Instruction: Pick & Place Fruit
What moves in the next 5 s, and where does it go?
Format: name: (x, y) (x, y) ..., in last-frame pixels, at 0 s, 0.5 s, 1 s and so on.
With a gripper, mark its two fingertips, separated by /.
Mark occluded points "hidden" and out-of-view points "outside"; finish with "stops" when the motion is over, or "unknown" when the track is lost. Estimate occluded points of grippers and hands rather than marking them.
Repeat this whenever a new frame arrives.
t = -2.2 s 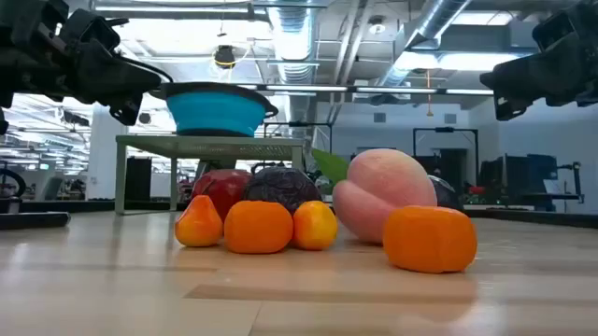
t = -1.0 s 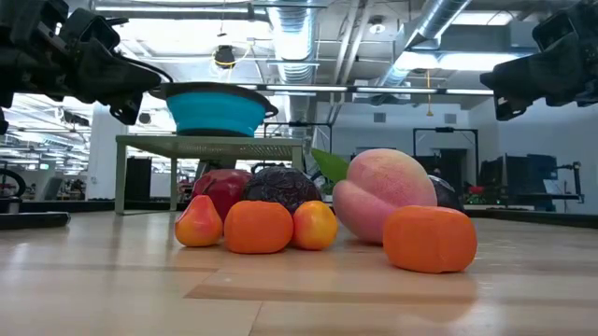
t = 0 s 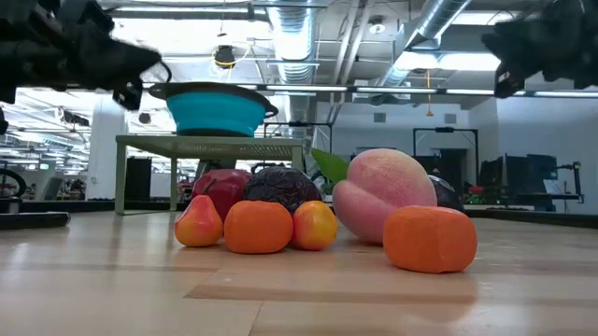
dark red apple: (222, 196) (222, 196) (222, 196) (222, 196) (222, 196) (222, 196) (220, 196) (214, 196) (242, 111) (280, 4) hidden
robot's left gripper: (159, 55)/(158, 54) outside (252, 2)/outside (247, 52)/(225, 26) (242, 120)/(213, 107) (255, 162)/(237, 156) (246, 178)/(217, 183) (239, 195)/(211, 201) (237, 195)/(216, 196) (301, 10)/outside outside
robot's right gripper: (494, 25)/(483, 36) (475, 27)/(467, 39) (455, 58)/(450, 68) (452, 61)/(448, 72) (452, 62)/(448, 72) (452, 62)/(448, 72) (452, 62)/(448, 72) (452, 63)/(448, 73) (452, 64)/(448, 74) (429, 45)/(425, 55) outside

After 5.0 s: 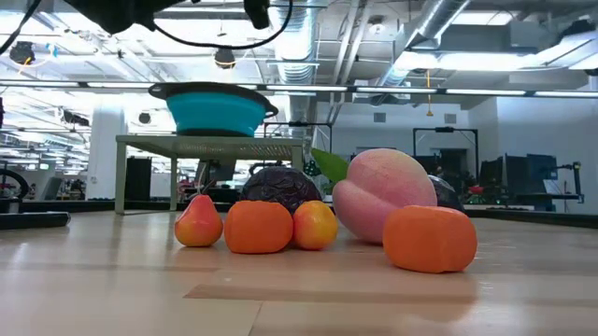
dark red apple: hidden hidden (231, 12) (226, 56) (227, 84) hidden hidden hidden hidden hidden hidden
robot's left gripper: outside outside (232, 24)/(242, 5) (225, 63)/(236, 60) (223, 104)/(234, 106) (224, 123)/(236, 127) (220, 65)/(233, 63) outside (246, 47)/(227, 12) (206, 125)/(169, 92) (206, 129)/(167, 89)
robot's right gripper: outside (338, 8)/outside (339, 20)/(354, 5) (336, 17)/(352, 8) (334, 17)/(349, 11) (335, 13)/(350, 9) (336, 14)/(351, 10) (411, 66)/(421, 63) (428, 113)/(438, 117) (419, 110)/(431, 118) (439, 110)/(436, 123)

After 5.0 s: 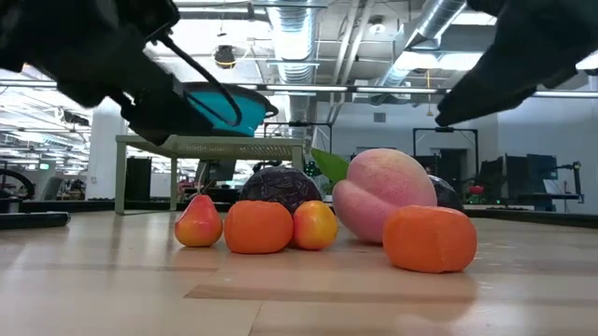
small red-orange pear: (199, 223) (199, 223) (197, 223) (191, 224) (190, 224) (190, 224) hidden hidden (202, 39) hidden hidden
robot's left gripper: (206, 129)/(167, 89) (217, 136)/(180, 112) (209, 204)/(173, 193) (215, 211)/(185, 203) (218, 209)/(197, 202) (210, 204)/(204, 202) (226, 86)/(223, 82) outside (204, 31)/(206, 31) (219, 97)/(222, 97) (218, 115)/(228, 116)
robot's right gripper: (439, 110)/(436, 123) (365, 18)/(365, 57) (369, 19)/(366, 60) (369, 18)/(364, 61) (366, 22)/(361, 63) (366, 22)/(361, 63) (366, 24)/(362, 65) (356, 35)/(356, 72) (343, 50)/(349, 81) (339, 56)/(346, 84) (337, 54)/(343, 81)

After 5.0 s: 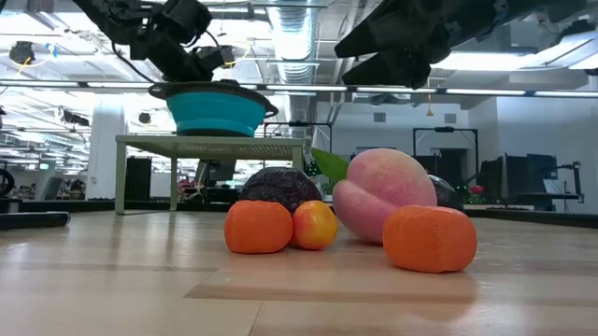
red pomegranate: hidden hidden hidden hidden (474, 198) (456, 198) (471, 199) (468, 200) (398, 131) (327, 63) (267, 70)
glossy dark eggplant: (434, 202) (434, 202) (435, 201) (437, 201) (579, 208) (570, 209) stops
robot's left gripper: (218, 115)/(228, 116) (229, 35)/(236, 28) (222, 18)/(221, 8) (216, 33)/(215, 24) (216, 33)/(215, 23) (216, 33)/(215, 23) (216, 34)/(215, 25) (216, 36)/(214, 26) (215, 35)/(214, 25) outside outside
robot's right gripper: (337, 54)/(343, 81) (409, 100)/(383, 119) (374, 138)/(364, 139) (368, 176)/(358, 172) (377, 180)/(359, 183) (431, 141)/(390, 147) (483, 190)/(424, 190) (496, 204)/(430, 203) (488, 213)/(430, 206) (348, 79)/(329, 100) (230, 16)/(241, 38)

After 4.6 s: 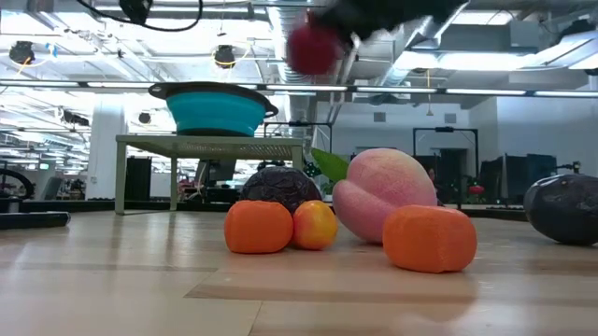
red pomegranate: (313, 49) (256, 75) hidden hidden hidden hidden hidden hidden hidden hidden hidden
robot's left gripper: outside outside outside outside outside outside outside outside outside (252, 28)/(249, 15) (273, 88)/(266, 68)
robot's right gripper: (302, 18)/(293, 46) (224, 40)/(237, 60) (214, 89)/(229, 106) (211, 89)/(226, 106) (213, 94)/(229, 112) (221, 45)/(237, 62) (284, 24)/(292, 34) (366, 24)/(368, 38) (463, 53)/(449, 83) (465, 109)/(452, 134) (434, 131)/(426, 154)

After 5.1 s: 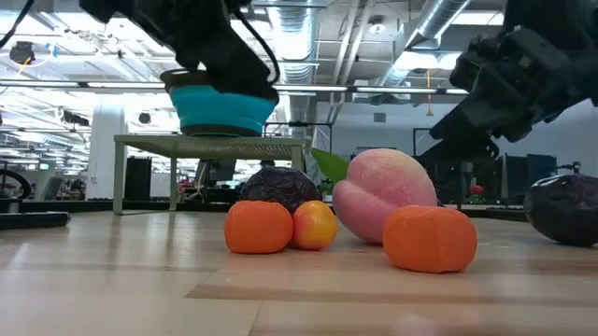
purple cabbage: (280, 199) (280, 199) (280, 199) (280, 199) (281, 199) (282, 199) (284, 175) (270, 83) (251, 85) (240, 86) hidden
robot's left gripper: (275, 98)/(267, 78) (293, 121)/(281, 104) (315, 80)/(307, 55) (314, 125)/(301, 107) (285, 171)/(289, 145) (283, 211)/(293, 187) (292, 197)/(290, 186) (274, 36)/(274, 34) (244, 50)/(257, 50) (248, 92)/(261, 94) (243, 77)/(260, 79)
robot's right gripper: (429, 135)/(422, 158) (422, 146)/(415, 168) (448, 139)/(435, 167) (462, 129)/(446, 163) (437, 135)/(427, 164) (436, 133)/(426, 163) (436, 133)/(426, 163) (435, 133)/(425, 162) (417, 127)/(412, 156) (417, 127)/(412, 156) (410, 130)/(407, 158)

